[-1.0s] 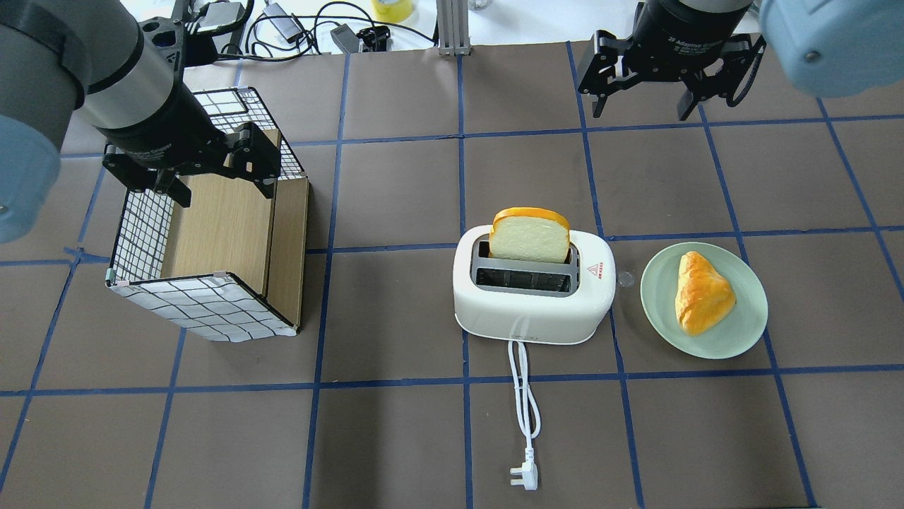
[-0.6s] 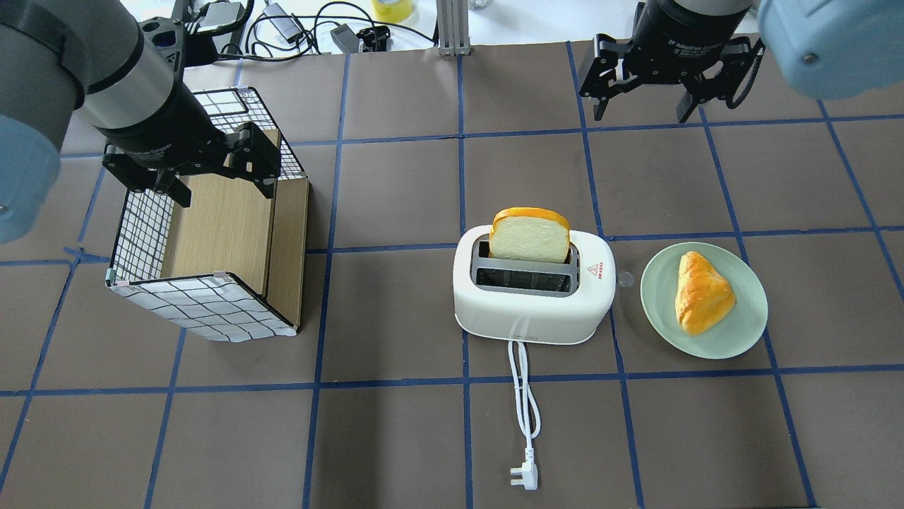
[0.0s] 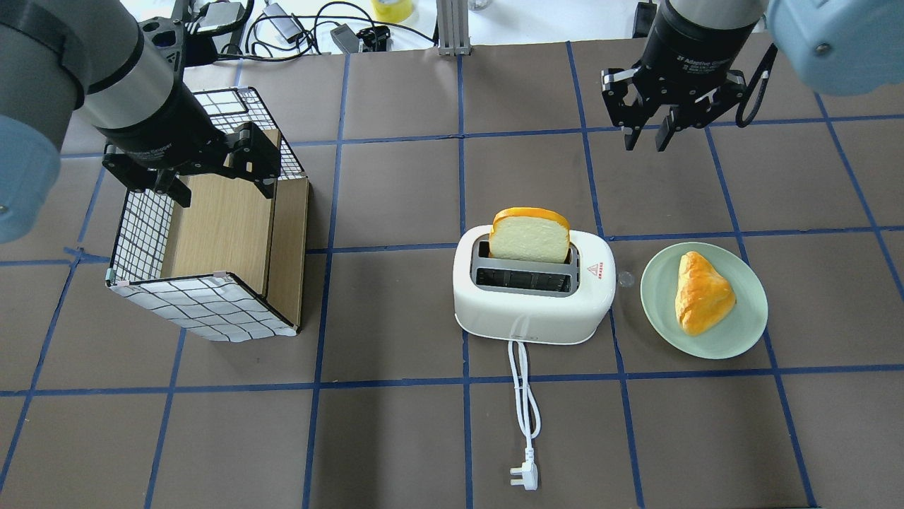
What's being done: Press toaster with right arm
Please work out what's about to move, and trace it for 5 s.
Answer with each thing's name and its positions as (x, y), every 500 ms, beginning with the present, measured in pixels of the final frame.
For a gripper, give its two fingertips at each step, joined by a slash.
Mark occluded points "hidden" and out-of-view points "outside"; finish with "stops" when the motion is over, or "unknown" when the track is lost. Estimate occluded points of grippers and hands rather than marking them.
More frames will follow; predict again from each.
slice of bread: (530, 240) (530, 240) (530, 240) (530, 240) (530, 240) (530, 242) (530, 247) (530, 254) (531, 261) (530, 264) (531, 242)
robot's right gripper: (626, 143)/(661, 144) (671, 184)/(672, 184) (657, 245)/(657, 245) (642, 271)/(642, 271) (635, 283)/(635, 283) (625, 284)/(626, 284) (624, 283)/(625, 283) (625, 283)/(625, 283) (623, 287)/(623, 287) (620, 292)/(620, 292) (631, 283)/(631, 283)

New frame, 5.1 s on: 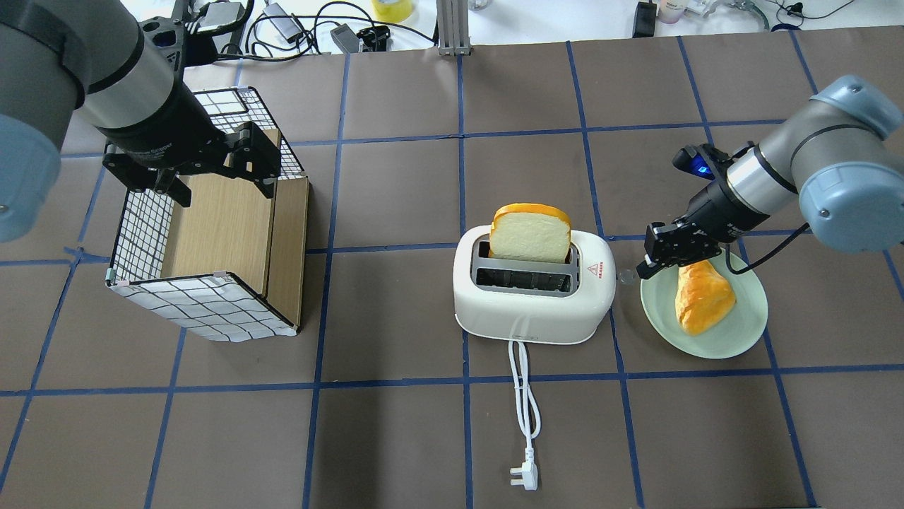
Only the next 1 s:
robot's right gripper: (638, 277)/(638, 277) (672, 219)/(672, 219) (673, 152)/(681, 153)

